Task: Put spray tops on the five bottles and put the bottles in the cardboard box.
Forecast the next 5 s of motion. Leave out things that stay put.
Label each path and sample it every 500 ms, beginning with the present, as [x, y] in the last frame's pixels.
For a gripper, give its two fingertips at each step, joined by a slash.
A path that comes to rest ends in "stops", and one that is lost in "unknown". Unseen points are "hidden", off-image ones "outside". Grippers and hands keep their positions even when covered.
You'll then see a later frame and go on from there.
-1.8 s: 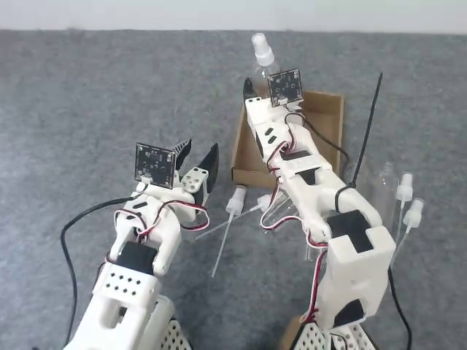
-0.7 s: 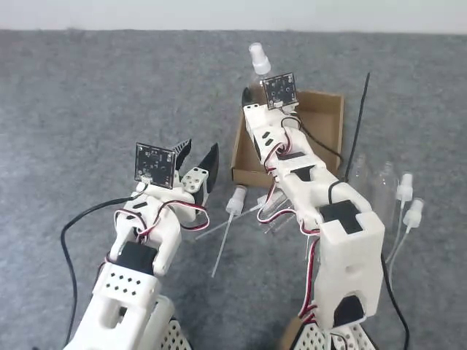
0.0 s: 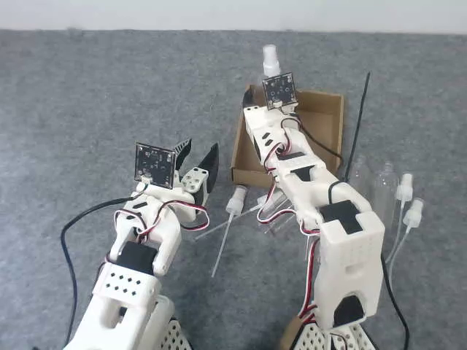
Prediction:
clear bottle with white spray top: [271, 83] [266, 87] [266, 87] stops
right gripper: [249, 88]/[289, 83] [249, 88]/[289, 83] [248, 86]/[289, 81] [244, 62]/[287, 57] [247, 30]/[293, 26] [260, 43]/[307, 38] [282, 116]/[328, 108] [369, 166]/[402, 159] [411, 192]/[436, 196] [409, 205]/[430, 212] [408, 196]/[426, 202]

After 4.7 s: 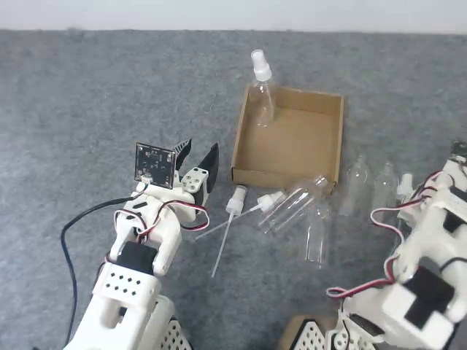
white spray top with tube: hidden hidden [416, 193] [319, 170] [223, 171] [208, 184] hidden [221, 184] stops
left gripper: [190, 139]/[217, 143] [190, 139]/[217, 143] [190, 139]/[217, 143] [138, 147]/[164, 144] [110, 170]/[135, 165] [106, 169]/[131, 163] stops
right gripper: [407, 209]/[425, 215] [409, 188]/[427, 194] [412, 167]/[428, 172] [308, 146]/[327, 143] [208, 148]/[226, 141] [195, 169]/[213, 159] [200, 174]/[223, 159] [221, 164]/[248, 149] [316, 150]/[346, 145] [401, 175]/[426, 177] [401, 184]/[423, 186]

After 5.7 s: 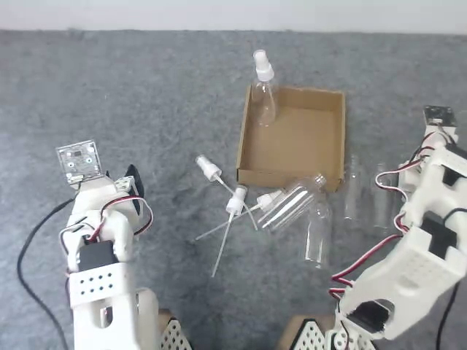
white spray top with tube: hidden hidden [248, 173] [234, 184] [216, 197] [215, 201] stops
right gripper: [401, 190]/[417, 192] [323, 173]/[339, 171] [245, 157]/[262, 149] [216, 168]/[232, 159] [198, 185]/[215, 175] [191, 185]/[217, 174] [247, 169]/[274, 159] [382, 179]/[410, 181] [379, 198]/[407, 199] [377, 198]/[406, 198] [373, 195]/[401, 194]

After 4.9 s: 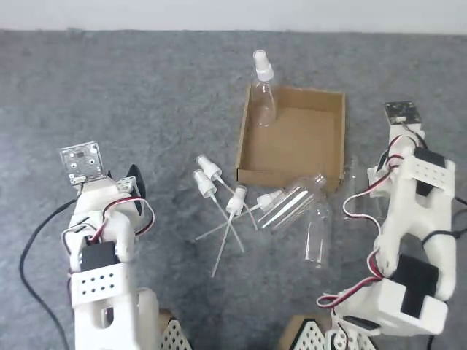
clear plastic bottle: [385, 198] [387, 198] [394, 200] [401, 201] [405, 205] [406, 205] hidden hidden hidden hidden hidden
right gripper: [372, 196]/[401, 195] [377, 192]/[405, 190] [382, 197]/[411, 196] [388, 202]/[417, 202] [393, 225]/[422, 225] [396, 220]/[426, 220] [385, 209]/[414, 205] [380, 216]/[409, 208] [383, 208]/[413, 200] [401, 201]/[430, 196] [408, 204]/[437, 200]

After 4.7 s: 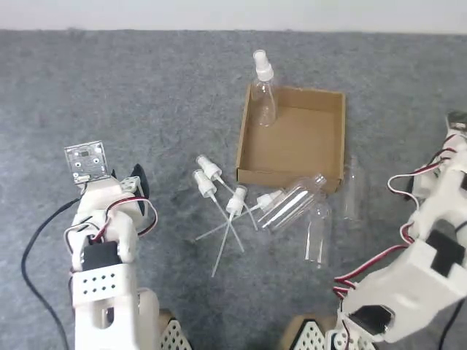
white spray top with tube: [215, 201] [215, 201] [215, 201] [215, 201] [215, 201] [215, 201] [214, 203] [212, 206] [209, 211] [208, 212] [196, 215]
left gripper: [113, 169]/[138, 163] [113, 169]/[138, 163] [113, 169]/[138, 163] [113, 169]/[138, 163] [115, 172]/[139, 167] [139, 178]/[163, 174] [169, 181]/[193, 178] [182, 184]/[204, 181] [182, 186]/[203, 183] [185, 186]/[204, 184] [184, 186]/[204, 189]
right gripper: [410, 202]/[439, 198] [407, 205]/[435, 200] [404, 208]/[430, 202] [402, 209]/[428, 202] [399, 201]/[424, 194] [389, 195]/[414, 189] [384, 206]/[410, 198] [382, 212]/[407, 203] stops

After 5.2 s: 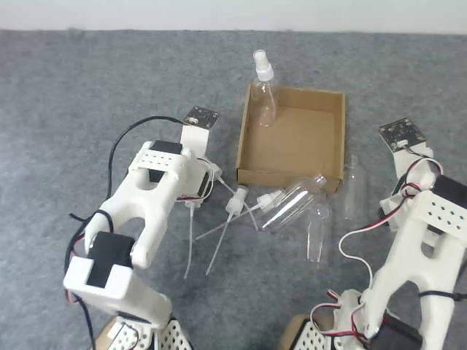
white spray top with tube: [190, 217] [177, 214] [177, 214] [177, 214] [166, 195] [131, 157] [103, 144] [125, 137] [144, 144] [168, 163] [177, 166]
clear plastic bottle: hidden hidden hidden hidden hidden [252, 165] [202, 190] [199, 200] [198, 203] [200, 200] [201, 195]
left gripper: [182, 186]/[202, 190] [177, 182]/[198, 187] [163, 165]/[185, 168] [178, 181]/[195, 185] [168, 164]/[183, 166] [120, 118]/[138, 114] [77, 114]/[101, 106] [100, 110]/[123, 102] [121, 120]/[142, 111] [148, 135]/[166, 129] [157, 140]/[176, 134]
right gripper: [382, 212]/[407, 203] [384, 210]/[409, 201] [349, 195]/[373, 182] [348, 200]/[372, 186] [323, 193]/[347, 178] [232, 170]/[258, 153] [183, 197]/[206, 177] [180, 206]/[202, 181] [179, 210]/[201, 183] [181, 207]/[202, 179] [183, 203]/[204, 172]

